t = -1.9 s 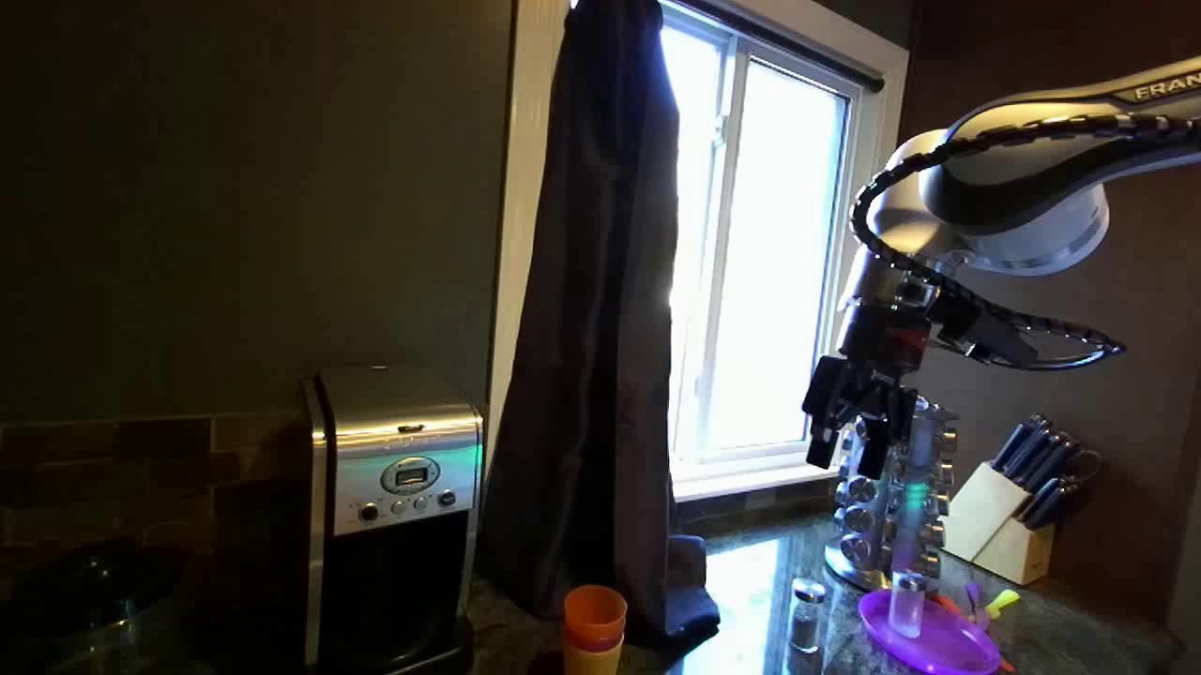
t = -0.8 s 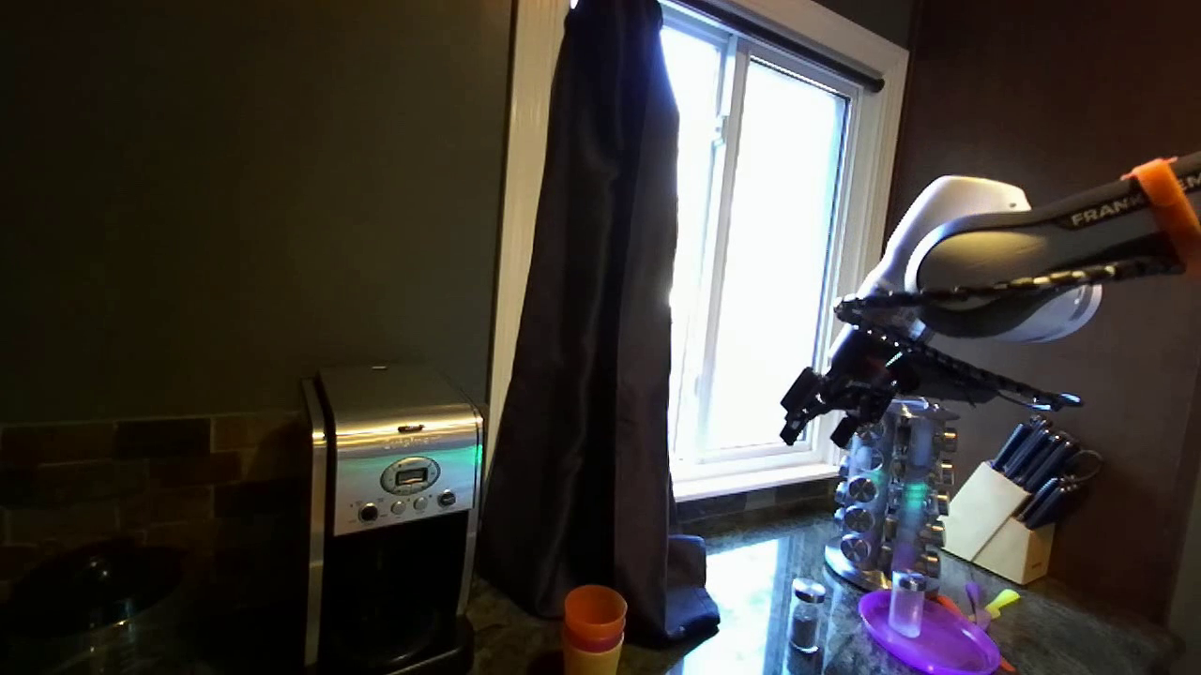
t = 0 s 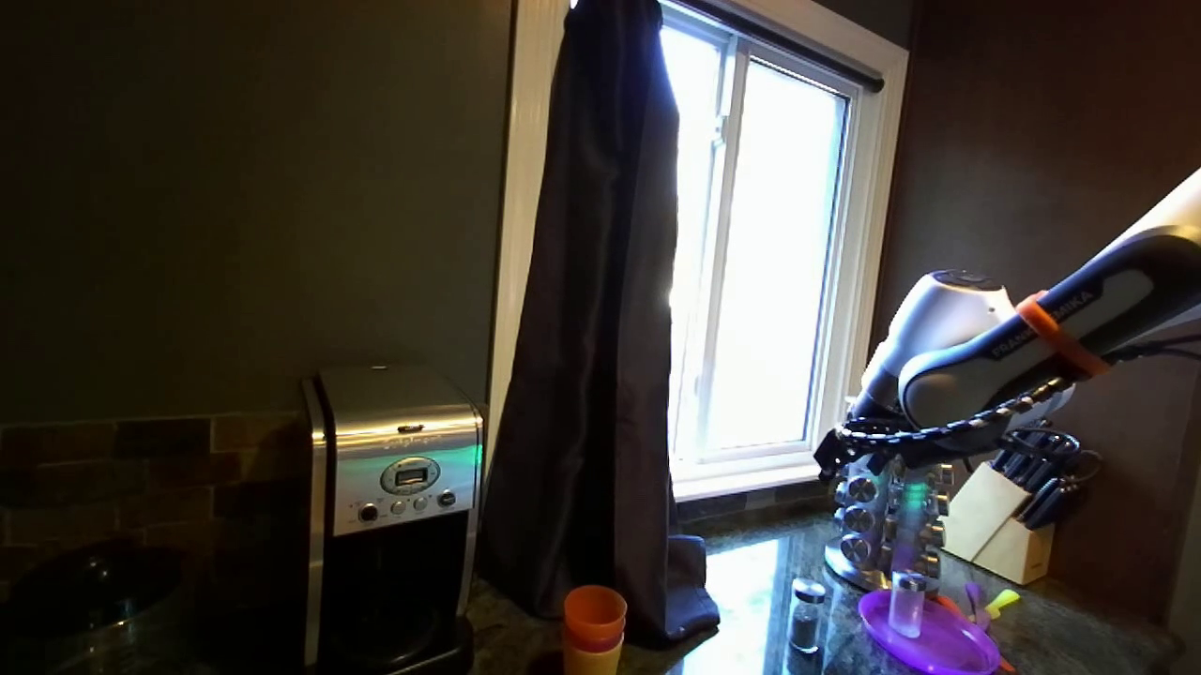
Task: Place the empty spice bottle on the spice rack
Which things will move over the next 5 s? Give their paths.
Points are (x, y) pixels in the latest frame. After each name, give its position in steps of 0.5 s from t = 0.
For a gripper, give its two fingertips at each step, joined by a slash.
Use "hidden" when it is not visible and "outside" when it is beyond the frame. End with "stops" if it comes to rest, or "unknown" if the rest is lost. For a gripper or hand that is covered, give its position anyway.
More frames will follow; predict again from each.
clear empty spice bottle with silver cap: (906, 604) (906, 604) (906, 604) (906, 604) (906, 604) (906, 604) (906, 604) (906, 604) (908, 603) (913, 573) (899, 524)
gripper: (869, 470)/(825, 480) (891, 502)/(847, 515) (916, 512)/(870, 525) (914, 514)/(869, 527) (936, 530)/(889, 542) (933, 548)/(888, 559) (919, 564)/(892, 571) (926, 570)/(894, 579) (920, 585)/(899, 591) (934, 555)/(913, 563) (934, 523)/(908, 528)

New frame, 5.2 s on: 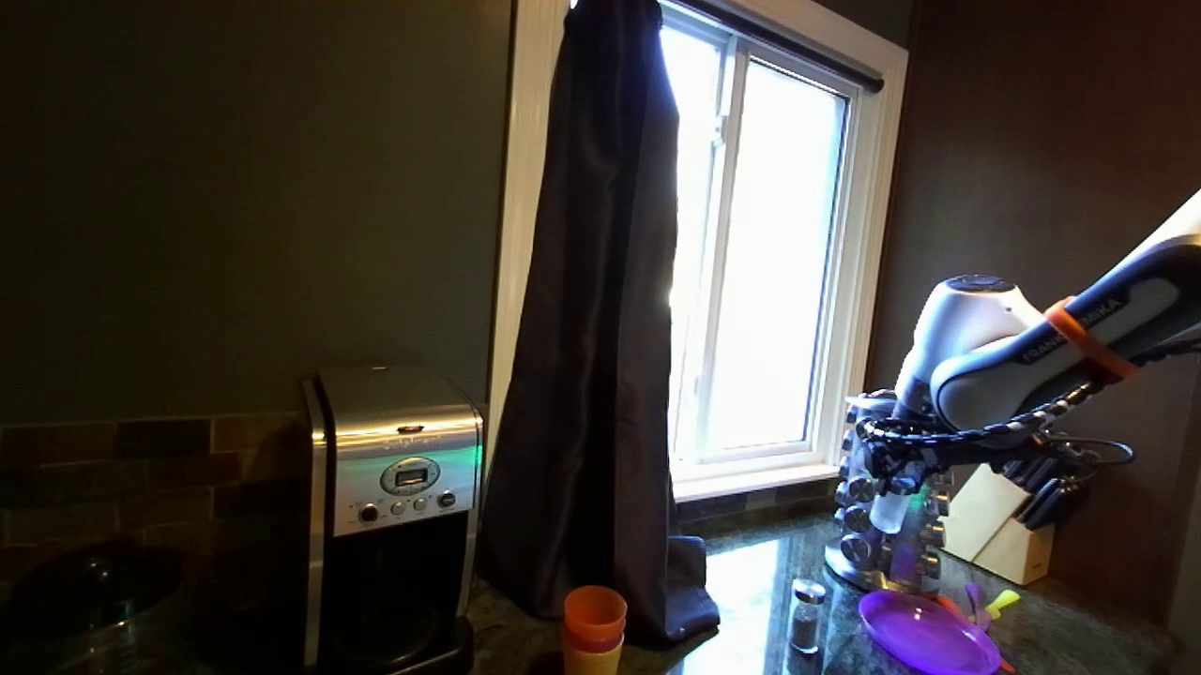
clear empty spice bottle with silver cap: (893, 504) (873, 465) hidden hidden hidden hidden hidden hidden hidden hidden hidden
gripper: (910, 489)/(882, 492) (891, 450)/(860, 447) (889, 448)/(858, 444) (877, 462)/(846, 460) (876, 461)/(844, 459) (875, 466)/(843, 462) (878, 453)/(847, 449) (873, 454)/(843, 451) (878, 458)/(849, 455) stops

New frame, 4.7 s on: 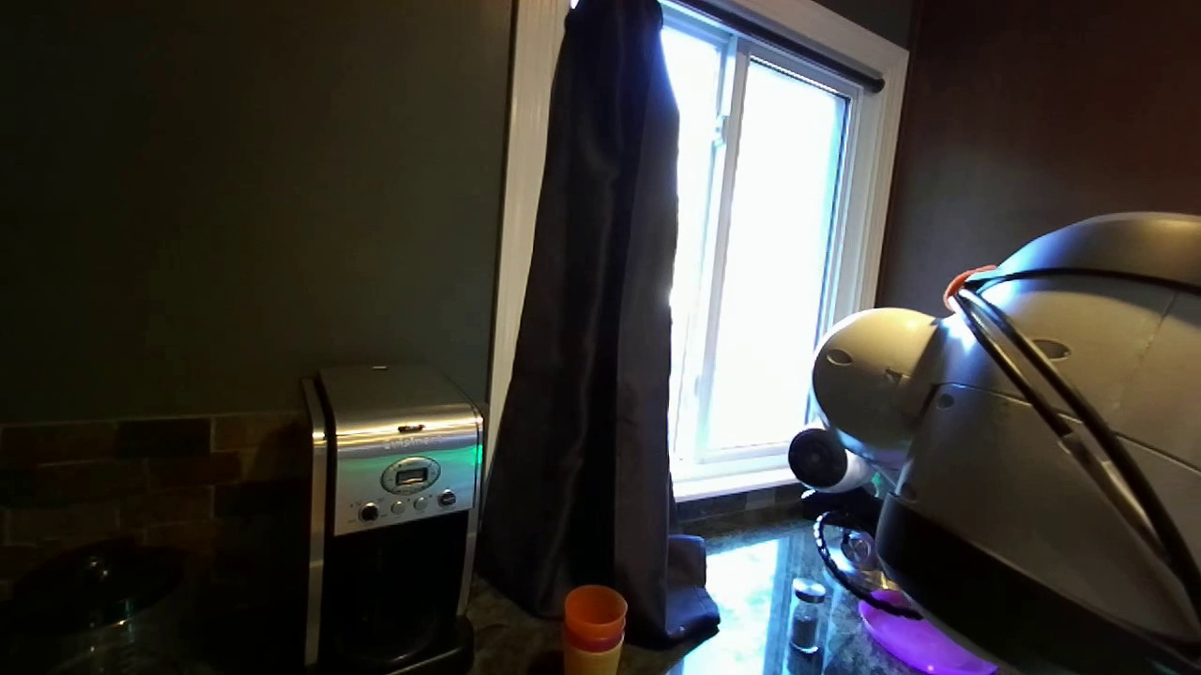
gripper: (880, 459)/(851, 457) (879, 460)/(850, 457) (877, 460)/(849, 457) (875, 460)/(846, 457) (873, 460)/(845, 458) (876, 461)/(848, 459) (890, 466)/(862, 464) (887, 466)/(859, 464) (886, 465)/(858, 463) (890, 468)/(858, 465) (912, 481)/(859, 478)

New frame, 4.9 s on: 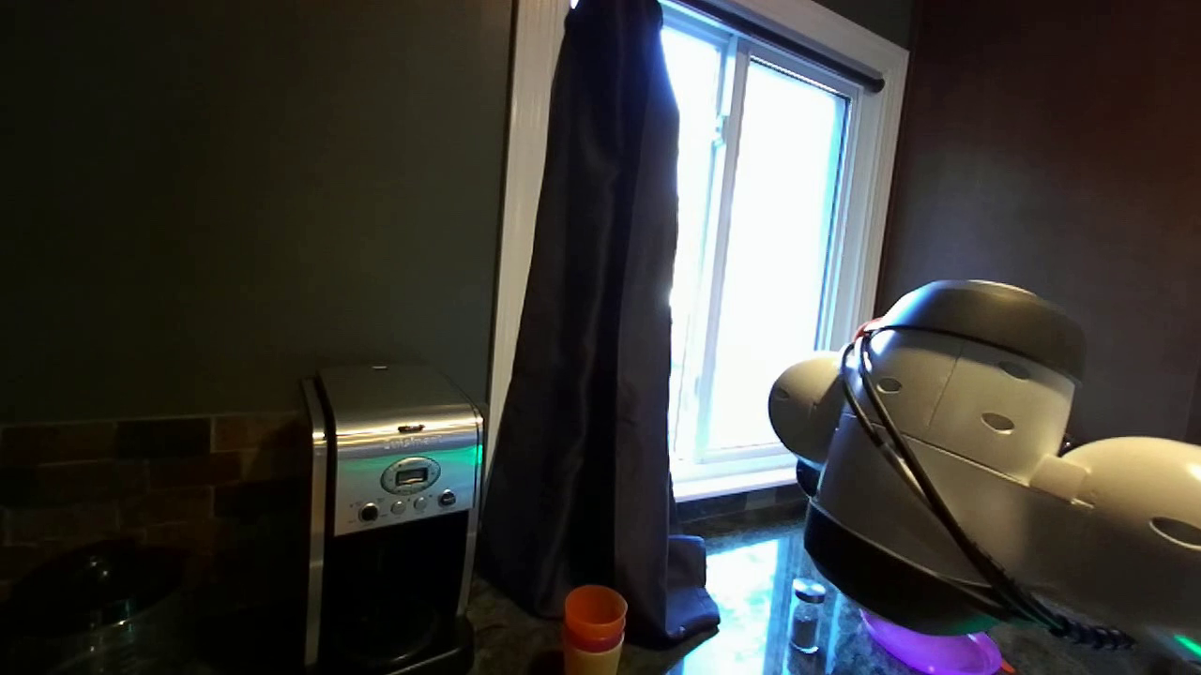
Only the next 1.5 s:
gripper: (911, 480)/(858, 476) (904, 482)/(850, 484) (915, 483)/(858, 490) (930, 504)/(874, 512)

